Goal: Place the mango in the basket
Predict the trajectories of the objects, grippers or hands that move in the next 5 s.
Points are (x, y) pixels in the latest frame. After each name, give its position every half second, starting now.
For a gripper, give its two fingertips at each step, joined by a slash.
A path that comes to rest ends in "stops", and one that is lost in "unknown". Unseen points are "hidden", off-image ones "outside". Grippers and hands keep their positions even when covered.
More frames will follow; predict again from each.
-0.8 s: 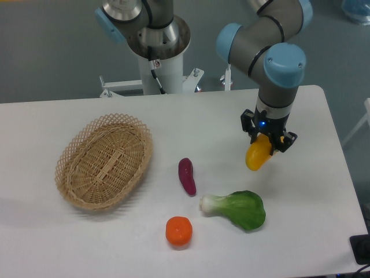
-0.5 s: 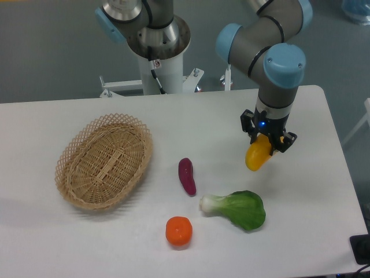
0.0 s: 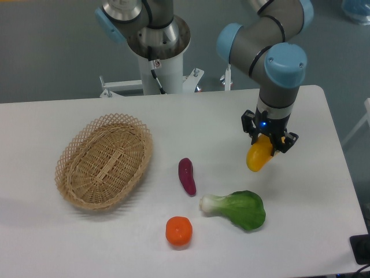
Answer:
yellow mango: (264, 151) (230, 154) (196, 157) (164, 160) (141, 160) (117, 161) (115, 163) (117, 167) stops
gripper: (270, 151)/(260, 145) (256, 158)/(246, 152) (216, 166)/(207, 159) (169, 157)/(159, 151) (135, 157)/(126, 150) (122, 162)/(113, 155) (121, 167)/(108, 156) (124, 168)/(101, 149) (159, 169)/(133, 152) (233, 170)/(205, 152) (277, 161)/(249, 143)

